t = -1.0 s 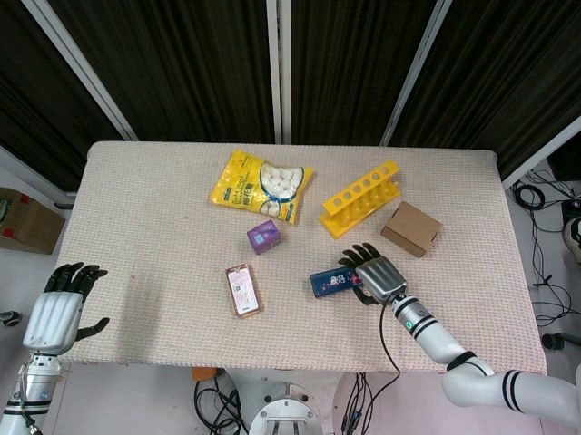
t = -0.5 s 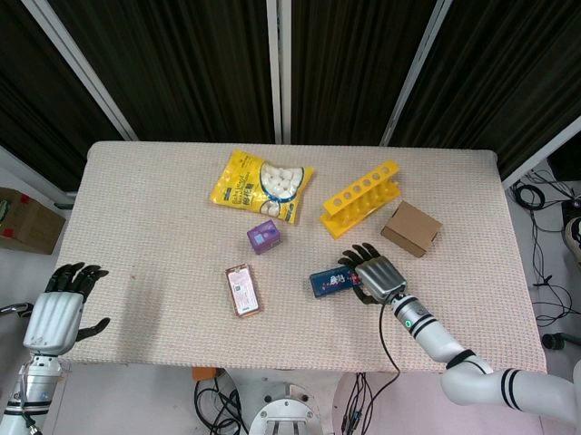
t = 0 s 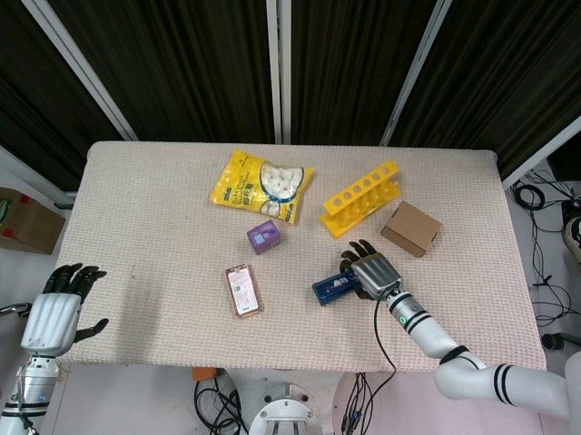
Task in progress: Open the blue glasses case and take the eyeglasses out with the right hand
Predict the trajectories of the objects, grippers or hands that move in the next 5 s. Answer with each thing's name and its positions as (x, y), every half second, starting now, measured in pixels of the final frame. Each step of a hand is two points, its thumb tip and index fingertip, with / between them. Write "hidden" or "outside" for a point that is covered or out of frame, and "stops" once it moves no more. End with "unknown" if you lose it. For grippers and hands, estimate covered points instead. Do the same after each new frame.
blue glasses case: (341, 284) (338, 285) (338, 276) (341, 280) (354, 295) (352, 298) (345, 314) (341, 322) (342, 321) (343, 320) (342, 306)
thin-framed eyeglasses: hidden (344, 291) (345, 290) (350, 291) (369, 297) (365, 298) (346, 302) (337, 307) (337, 307) (338, 305) (338, 291)
right robot hand: (354, 286)/(341, 267) (341, 272)/(331, 263) (322, 290)/(307, 274) (350, 308)/(336, 299) (390, 307)/(379, 295) (402, 286)/(389, 269) (351, 297)/(336, 283) (330, 305)/(317, 291) (338, 303)/(328, 285) (340, 298)/(332, 286) (339, 284)/(332, 273)

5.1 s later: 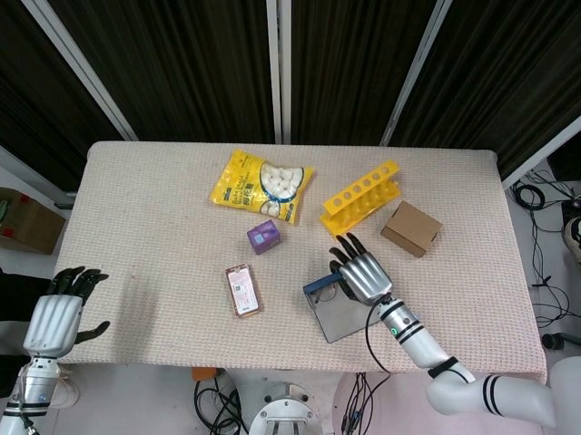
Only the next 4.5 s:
blue glasses case: (342, 303) (334, 284) (328, 275) stops
thin-framed eyeglasses: (338, 288) (329, 276) (326, 283) (327, 300) (327, 300) (327, 300) (325, 301) (317, 309) (295, 326) (286, 333)
left robot hand: (109, 323)/(108, 275) (110, 323)/(109, 276) (111, 323)/(110, 277) (110, 325)/(110, 278) (108, 326)/(108, 279) (107, 327)/(107, 279) (106, 328)/(105, 280) (105, 329)/(104, 281) (104, 329)/(102, 281) (99, 327)/(96, 279)
right robot hand: (339, 281)/(331, 269) (333, 266)/(326, 252) (327, 258)/(320, 241) (330, 264)/(316, 234) (330, 295)/(322, 277) (328, 300)/(323, 289) (325, 299)/(322, 290) (314, 308)/(311, 299) (294, 325)/(289, 317) (313, 311)/(297, 284)

